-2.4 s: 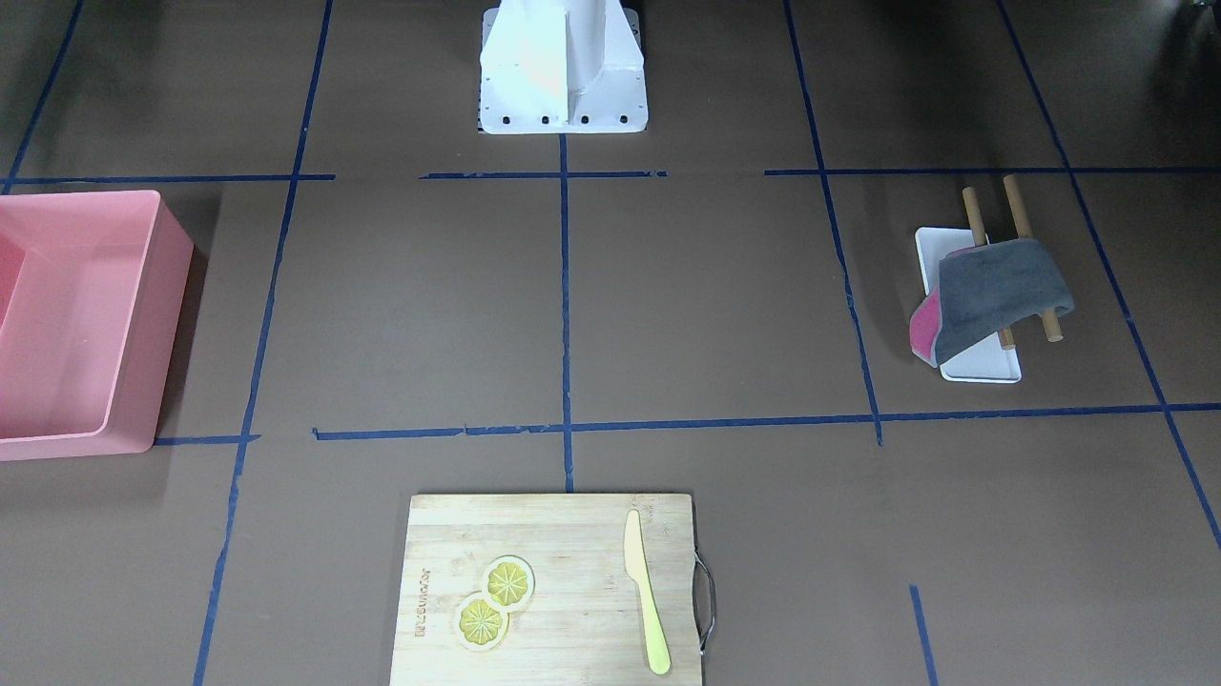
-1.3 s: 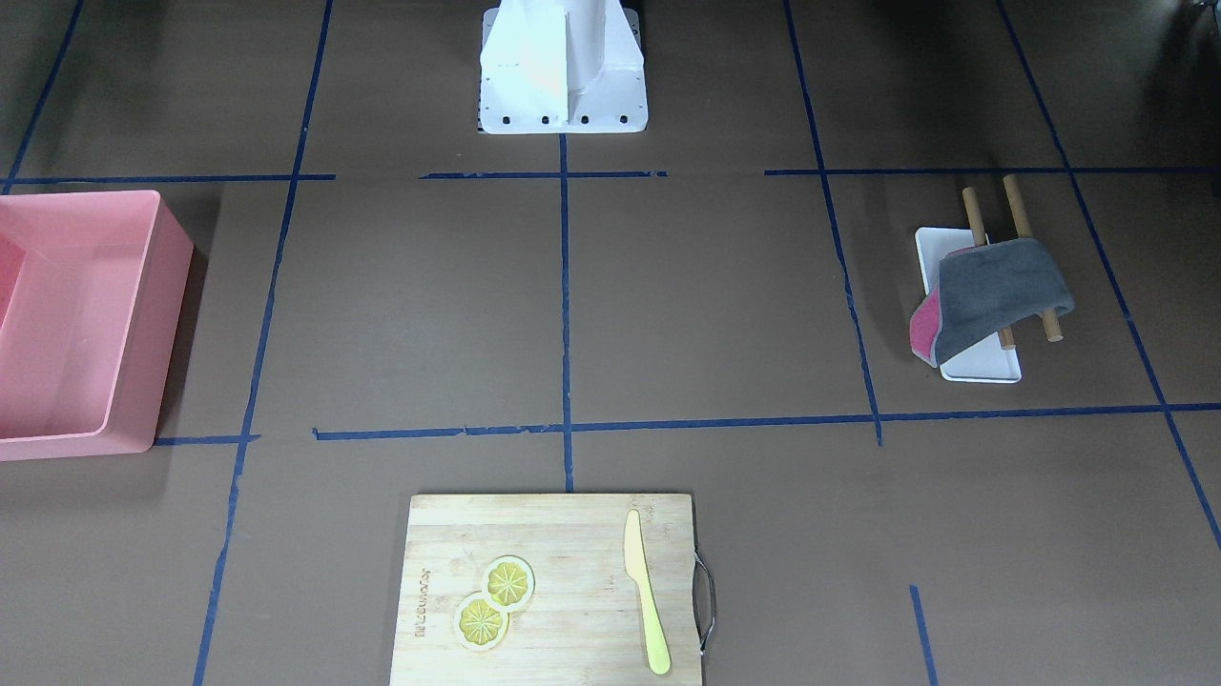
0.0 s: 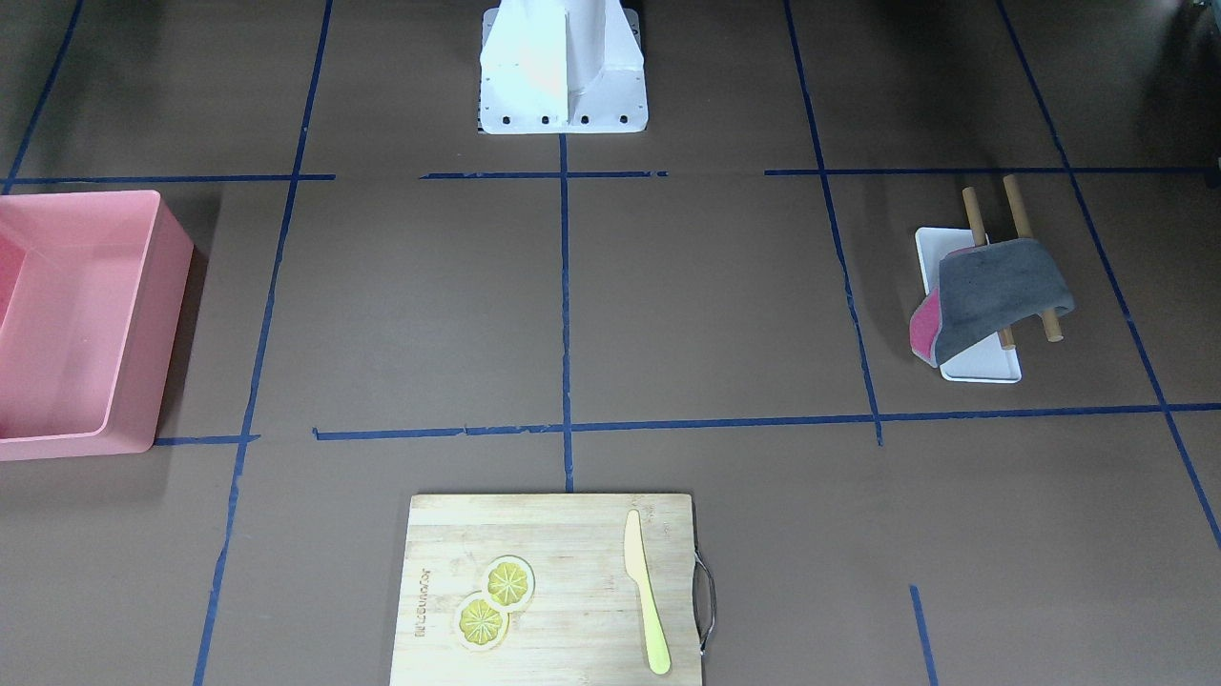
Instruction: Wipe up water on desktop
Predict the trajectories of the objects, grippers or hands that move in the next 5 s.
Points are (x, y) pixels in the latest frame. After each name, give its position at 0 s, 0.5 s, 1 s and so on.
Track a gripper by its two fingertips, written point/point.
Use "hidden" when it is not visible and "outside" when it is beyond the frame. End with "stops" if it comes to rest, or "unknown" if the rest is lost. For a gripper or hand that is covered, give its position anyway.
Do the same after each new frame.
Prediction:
grey and pink cloth: (986, 295) (986, 295) (986, 295) (986, 295) (986, 295) (986, 295) (983, 295) (888, 277) (794, 259) (691, 244) (606, 236)
robot's left gripper: outside/(1209, 183) outside/(1209, 188) (1215, 227)/(1147, 220) (1103, 255)/(1037, 253) (1072, 269)/(1012, 269) (1054, 275)/(1024, 275) (1038, 273)/(1035, 273) (1009, 251)/(1007, 251) (861, 231)/(859, 231) (701, 210)/(700, 210) (604, 211)/(602, 212)
robot's right gripper: outside outside outside outside outside outside outside outside (131, 301)/(59, 332) (275, 287)/(204, 324) (410, 240)/(338, 286)

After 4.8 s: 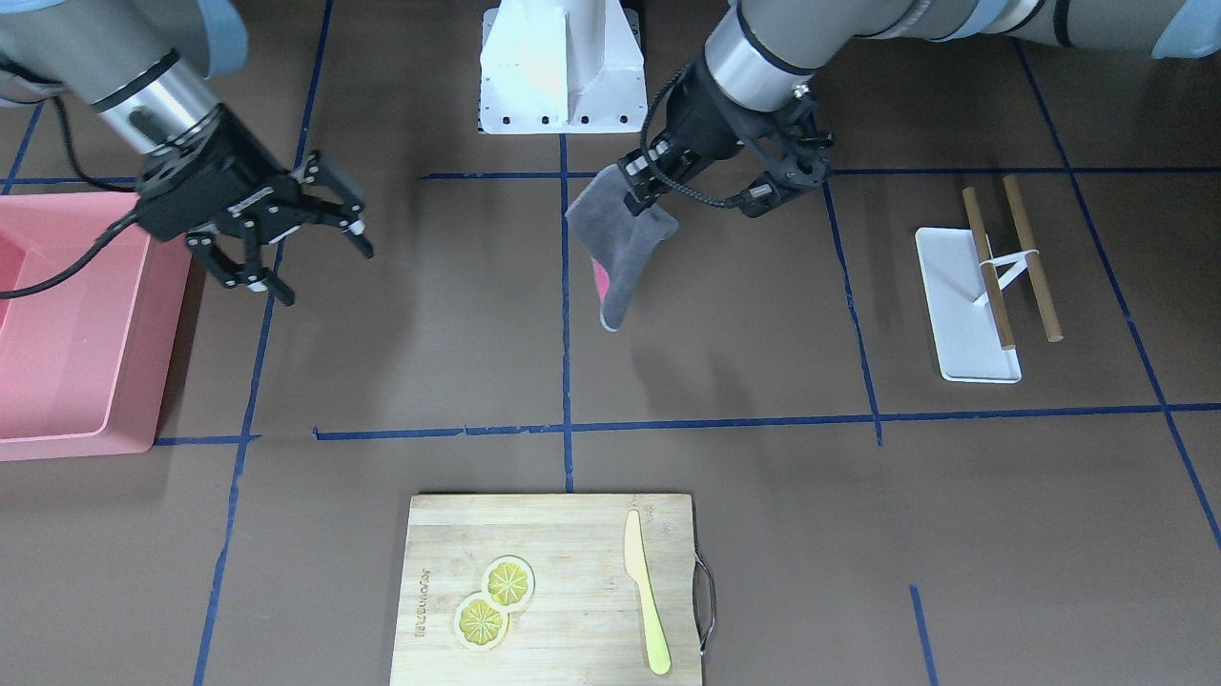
grey and pink cloth: (618, 236) (583, 235) (548, 234) (515, 234) (493, 246) (470, 258) (454, 258) (440, 249) (407, 272) (372, 299) (398, 305)
robot's left gripper: (633, 207)/(631, 208) (557, 216)/(555, 217) (530, 205)/(529, 206) (519, 198)/(518, 199) (513, 194)/(512, 195) (525, 191)/(500, 205) (622, 198)/(564, 228) (744, 232)/(688, 257) (766, 239)/(711, 264) (777, 244)/(722, 269) (848, 262)/(791, 285)
robot's right gripper: (369, 256)/(295, 300) (469, 216)/(398, 266) (510, 202)/(442, 251) (514, 204)/(451, 250) (488, 232)/(476, 241) (461, 247)/(459, 248) (409, 252)/(407, 253) (430, 232)/(429, 233) (435, 259)/(433, 259) (333, 293)/(331, 294) (346, 292)/(344, 292)

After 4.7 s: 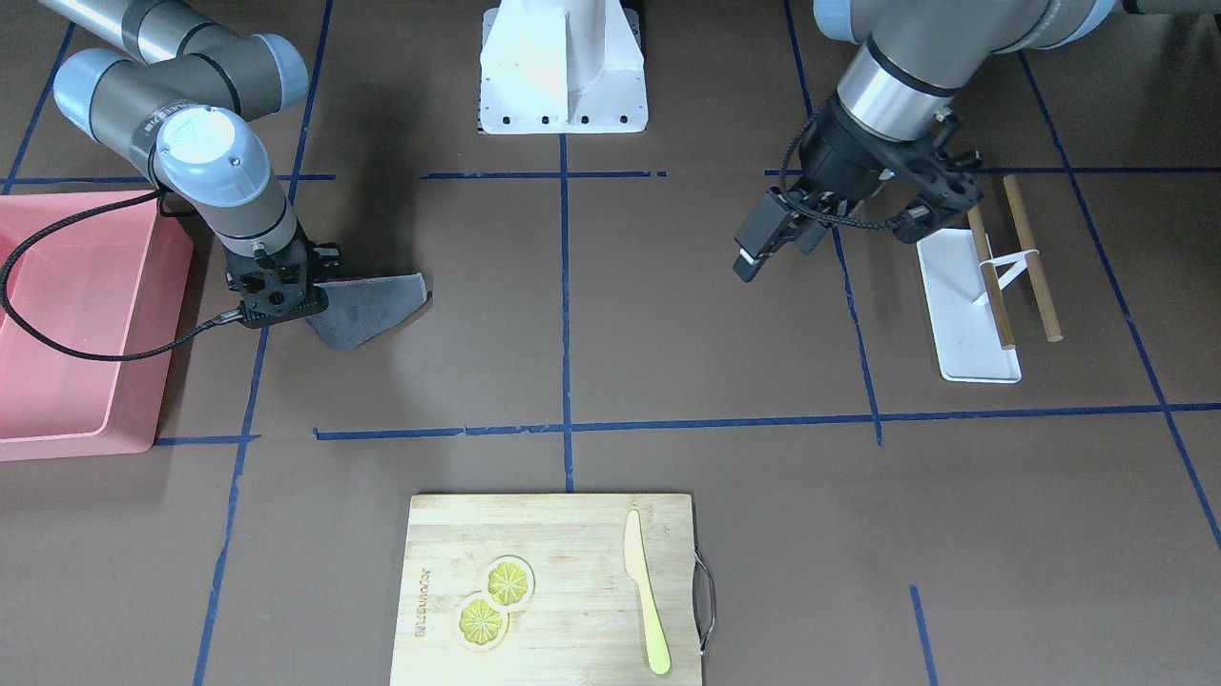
grey and pink cloth: (359, 309) (420, 303) (481, 297) (465, 299) (341, 300) (190, 274) (45, 249) (36, 278) (31, 311) (55, 338) (60, 341)
robot's left gripper: (795, 250)/(740, 275) (863, 265)/(806, 287) (872, 265)/(816, 288) (874, 265)/(818, 288) (874, 263)/(818, 286) (874, 262)/(819, 285) (884, 263)/(828, 287) (887, 264)/(830, 287) (886, 262)/(830, 284) (891, 260)/(834, 281) (990, 246)/(923, 254)
robot's right gripper: (313, 297)/(312, 297) (395, 283)/(393, 284) (499, 267)/(497, 267) (447, 281)/(445, 281) (318, 281)/(316, 281) (209, 240)/(206, 241) (8, 203)/(5, 204) outside outside (11, 274)/outside outside

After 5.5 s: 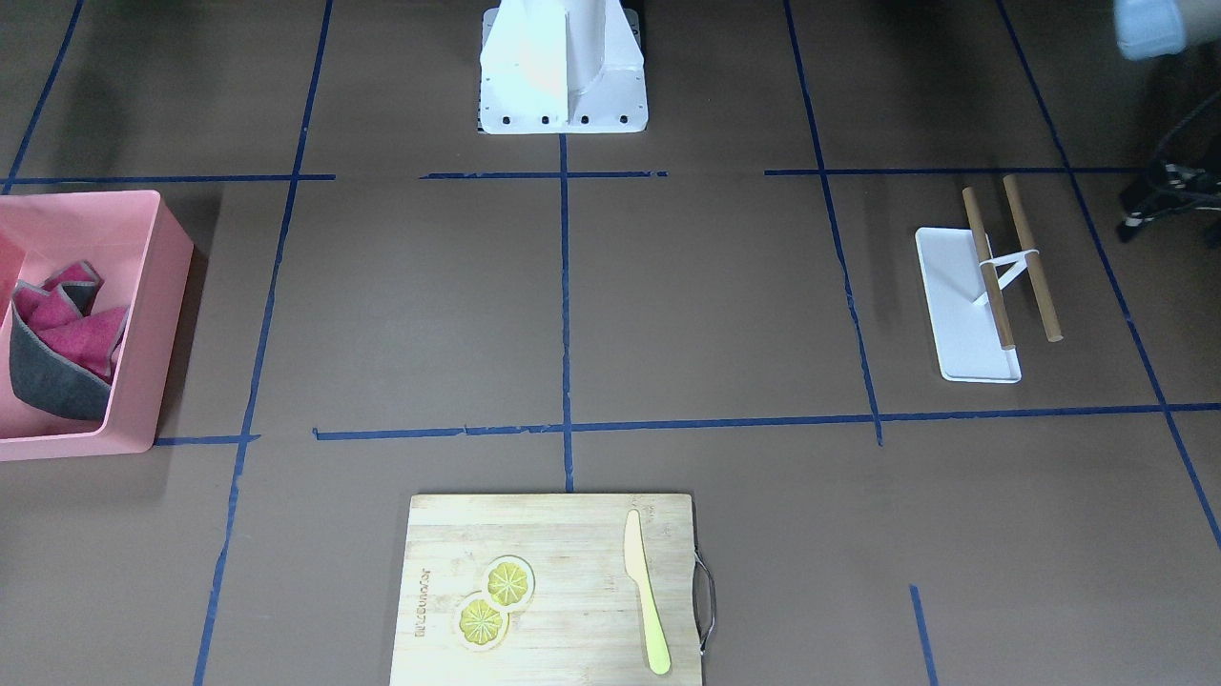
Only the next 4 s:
robot's left gripper: (1200, 243)/(1121, 238) outside outside/(1217, 187) outside/(1212, 188) outside/(1189, 190) outside/(1194, 200) outside/(1209, 211) stops

